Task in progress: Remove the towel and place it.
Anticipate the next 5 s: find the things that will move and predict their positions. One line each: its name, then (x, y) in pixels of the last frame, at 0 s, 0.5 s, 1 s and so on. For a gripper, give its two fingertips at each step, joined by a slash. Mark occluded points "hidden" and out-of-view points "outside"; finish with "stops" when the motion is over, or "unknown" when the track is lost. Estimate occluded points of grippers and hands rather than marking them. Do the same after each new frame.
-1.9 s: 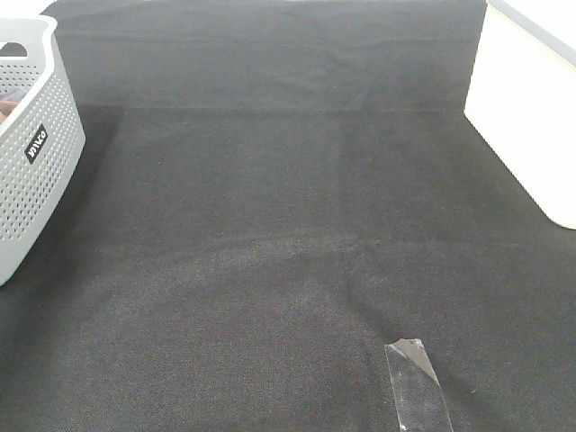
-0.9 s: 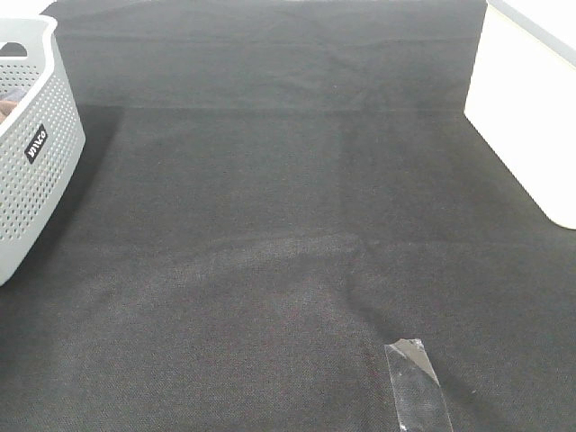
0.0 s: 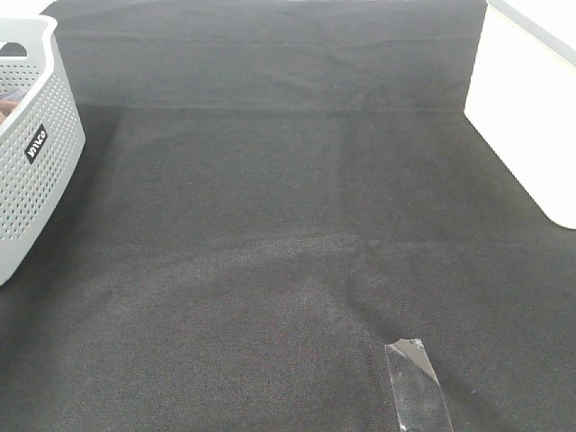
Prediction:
brown towel: (5, 110) (5, 110) (5, 109) (16, 93) (68, 67) (117, 60) (125, 71) (114, 73) (137, 88) (135, 95) (136, 95)
right gripper: outside outside outside outside outside (456, 123)/(489, 94) (313, 130)/(344, 81) (181, 129)/(224, 81) (200, 85)/(241, 45) (213, 122)/(241, 67) (214, 112)/(231, 59)

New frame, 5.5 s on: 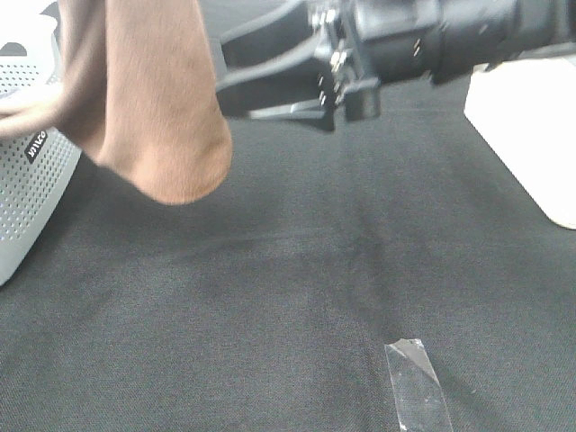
brown towel: (137, 95) (144, 86) (151, 77) (157, 68) (177, 79) (166, 72) (239, 80) (282, 87) (246, 80) (272, 76) (270, 70)
right gripper: (214, 99)/(220, 50) (222, 107)/(228, 73) (230, 115)/(235, 95) (238, 122)/(241, 115) (252, 121)/(255, 114) outside outside outside outside outside outside

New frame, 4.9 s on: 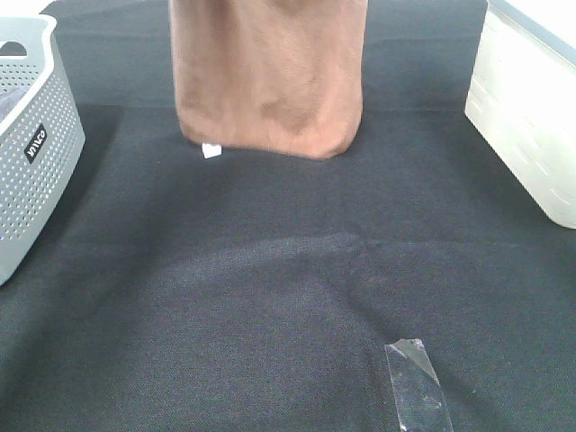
brown towel: (269, 72) (271, 65) (275, 69) (290, 72) (300, 77) (290, 109) (281, 179) (277, 246) (277, 295) (276, 310) (275, 310)
left gripper: outside outside outside outside (144, 11)/(138, 16) (72, 52)/(67, 60) outside outside outside outside outside
right gripper: outside outside outside outside outside (502, 101)/(509, 112) (511, 187)/(518, 197) (526, 290)/(533, 301) outside outside outside

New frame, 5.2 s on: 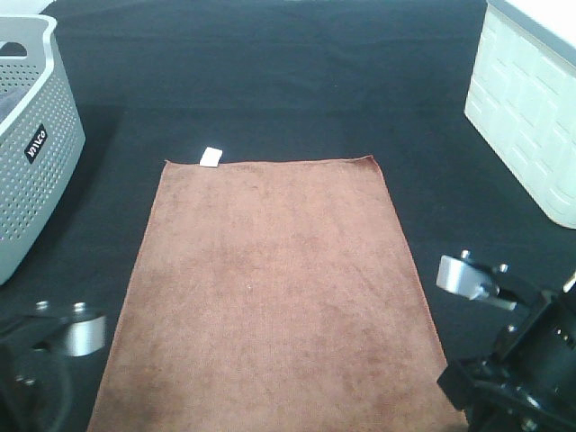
left gripper: outside outside outside (158, 398)/(112, 378) (144, 352)/(84, 329) (137, 228)/(65, 219) (158, 154)/(92, 159) (175, 180)/(121, 186) (177, 191)/(126, 196) (183, 191)/(152, 193) (189, 189)/(181, 188)
right gripper: outside outside outside (388, 266)/(463, 272) (403, 216)/(479, 225) (410, 179)/(486, 189) (382, 161)/(448, 170) (349, 168)/(403, 175) (347, 177)/(397, 179) (351, 176)/(381, 176) (354, 173)/(362, 172)

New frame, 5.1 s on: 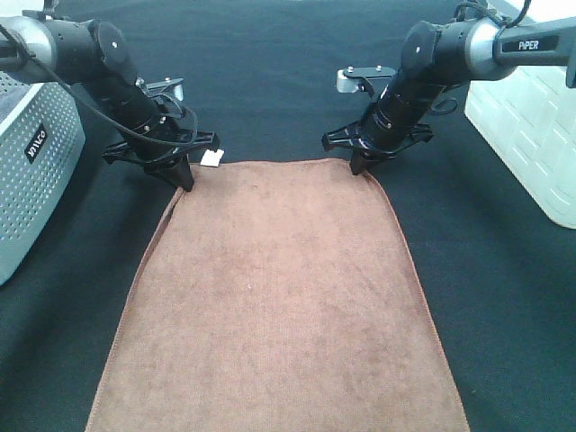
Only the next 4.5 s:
brown towel: (276, 310) (277, 310) (280, 296) (282, 281) (282, 269) (281, 268) (281, 274) (281, 283) (281, 289) (281, 290)
left gripper: (190, 189)/(184, 187) (193, 186)/(189, 184) (195, 152)/(190, 150) (196, 116)/(191, 115) (196, 89)/(190, 90) (195, 82)/(189, 84) (198, 93)/(192, 95) (201, 107)/(195, 109) (211, 111)/(202, 112) (216, 99)/(205, 100)
right gripper: (355, 173)/(360, 171) (354, 170)/(359, 168) (353, 126)/(358, 125) (352, 79)/(357, 78) (365, 61)/(371, 60) (365, 65)/(370, 65) (360, 81)/(365, 81) (353, 87)/(362, 90) (341, 90)/(352, 92) (343, 72)/(356, 73)

